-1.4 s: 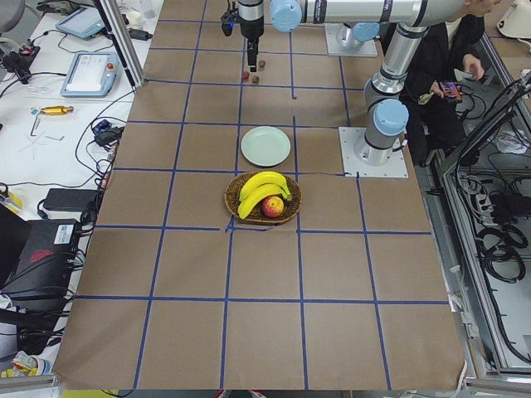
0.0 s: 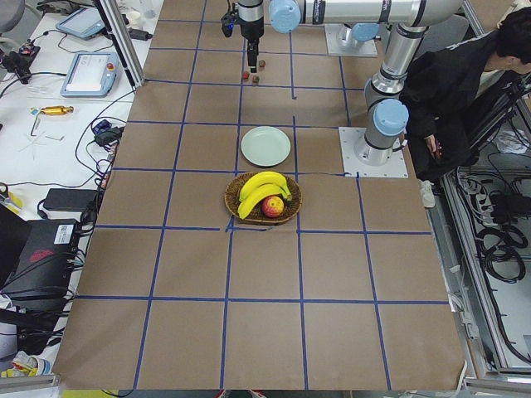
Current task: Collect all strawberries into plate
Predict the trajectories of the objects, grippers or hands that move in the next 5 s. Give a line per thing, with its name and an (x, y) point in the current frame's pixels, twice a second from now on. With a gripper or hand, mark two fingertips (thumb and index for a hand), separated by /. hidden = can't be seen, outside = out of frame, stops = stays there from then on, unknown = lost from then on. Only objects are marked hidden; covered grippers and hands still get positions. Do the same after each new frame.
human hand on the left: (435, 145)/(435, 155) (436, 145)/(436, 155) (437, 144)/(437, 155) (438, 144)/(437, 155) (437, 143)/(436, 154) (435, 141)/(435, 152) (433, 139)/(434, 149) (432, 133)/(433, 142) (439, 103)/(440, 113) (448, 94)/(451, 104) (458, 85)/(461, 96)
robot's right gripper: outside (258, 0)/outside (258, 2)/outside (260, 9)/outside (259, 22)/(260, 10) (257, 41)/(257, 29) (260, 57)/(260, 46) (263, 64)/(264, 53) (265, 67)/(265, 56) (265, 68)/(266, 59) (263, 67)/(264, 63)

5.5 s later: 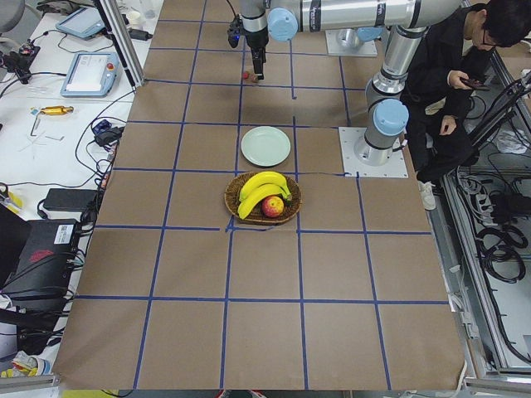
robot's right gripper: (257, 61)/(258, 57) (250, 57)/(251, 53) (253, 69)/(254, 65) (258, 83)/(258, 78) (260, 91)/(260, 87) (261, 92)/(261, 87) (259, 89)/(259, 78) (249, 76)/(250, 64) (245, 67)/(244, 55) (244, 72)/(243, 60) (246, 77)/(245, 66)

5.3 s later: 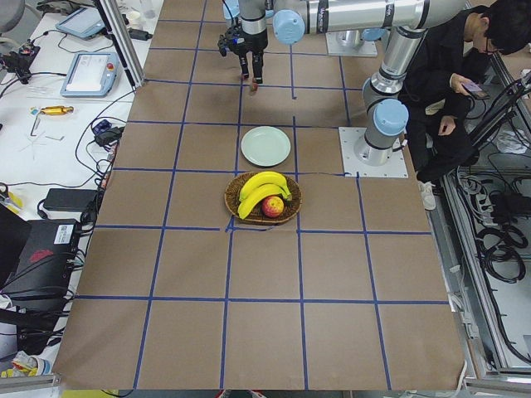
red strawberry: (246, 75) (246, 75) (246, 75) hidden hidden hidden hidden hidden hidden (257, 110) (258, 109)
robot's right gripper: (248, 79)/(246, 69) (249, 80)/(247, 71) (248, 78)/(247, 74) (244, 73)/(243, 69) (241, 66)/(240, 61) (251, 78)/(250, 74) (258, 91)/(257, 87) (260, 98)/(259, 93) (261, 99)/(259, 93) (259, 95)/(256, 84) (250, 67)/(247, 55)

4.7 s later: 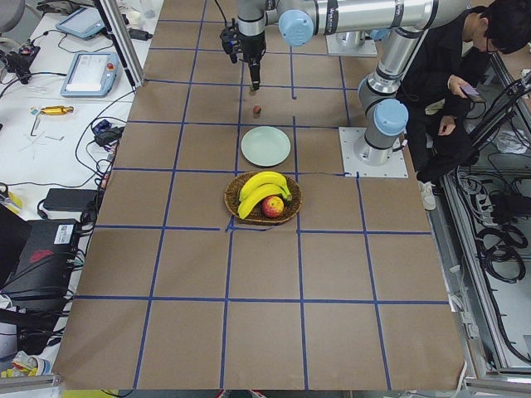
robot's right gripper: (256, 89)/(253, 78) (249, 61)/(247, 50) (254, 68)/(250, 57) (253, 73)/(253, 61) (248, 73)/(258, 63) (250, 76)/(264, 67) (251, 79)/(265, 70) (250, 81)/(264, 73) (250, 82)/(264, 74) (250, 83)/(264, 75) (254, 82)/(260, 79)

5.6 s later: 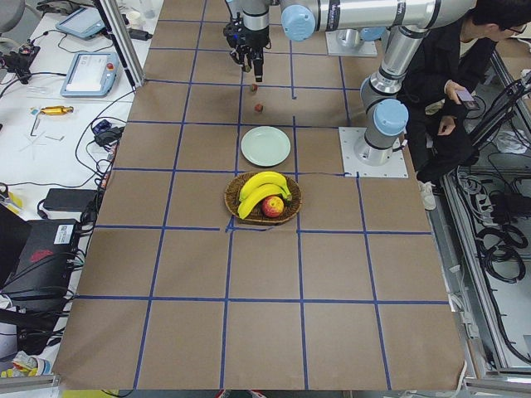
human hand on the right: (442, 124)/(439, 134) (442, 124)/(439, 134) (442, 124)/(439, 134) (442, 124)/(439, 134) (442, 124)/(439, 134) (442, 124)/(439, 134) (442, 124)/(439, 134) (436, 118)/(435, 129) (428, 111)/(429, 122) (421, 114)/(419, 125) (413, 120)/(408, 132)
robot's left gripper: (259, 83)/(259, 66) (259, 85)/(258, 68) (257, 85)/(256, 68) (257, 85)/(256, 69) (257, 85)/(256, 69) (258, 86)/(256, 69) (258, 86)/(257, 69) (260, 88)/(257, 72) (259, 85)/(256, 68) (255, 93)/(253, 77) (252, 103)/(251, 87)
robot's right gripper: (244, 71)/(249, 68) (243, 71)/(247, 69) (252, 87)/(255, 84) (257, 97)/(259, 93) (257, 99)/(260, 94) (254, 95)/(260, 85) (252, 67)/(257, 56) (253, 38)/(255, 26) (252, 15)/(254, 3) (253, 6)/outside (251, 4)/outside

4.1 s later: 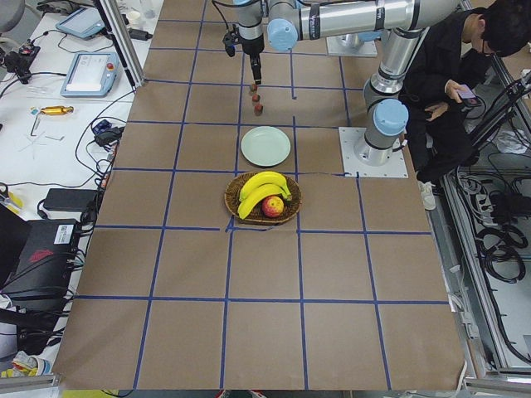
human hand on the left: (463, 88)/(460, 101) (461, 85)/(457, 98) (458, 84)/(455, 96) (449, 98)/(445, 109) (440, 111)/(436, 122) (432, 121)/(427, 131) (422, 124)/(418, 134) (417, 125)/(412, 135) stops
human hand on the right: (426, 109)/(428, 120) (419, 116)/(417, 127) (413, 121)/(408, 133) (420, 122)/(419, 133) (428, 124)/(431, 133) (431, 124)/(436, 132) (427, 124)/(430, 131) (425, 123)/(427, 130) (425, 123)/(427, 130) (425, 122)/(426, 129) (425, 120)/(423, 127)
robot's left gripper: (259, 86)/(256, 70) (253, 94)/(251, 78) (253, 104)/(252, 89) (255, 110)/(256, 95) (256, 112)/(259, 98) (257, 116)/(260, 101) (258, 115)/(261, 102) (259, 114)/(261, 104) (259, 111)/(261, 106) (256, 106)/(258, 101) (258, 119)/(260, 114)

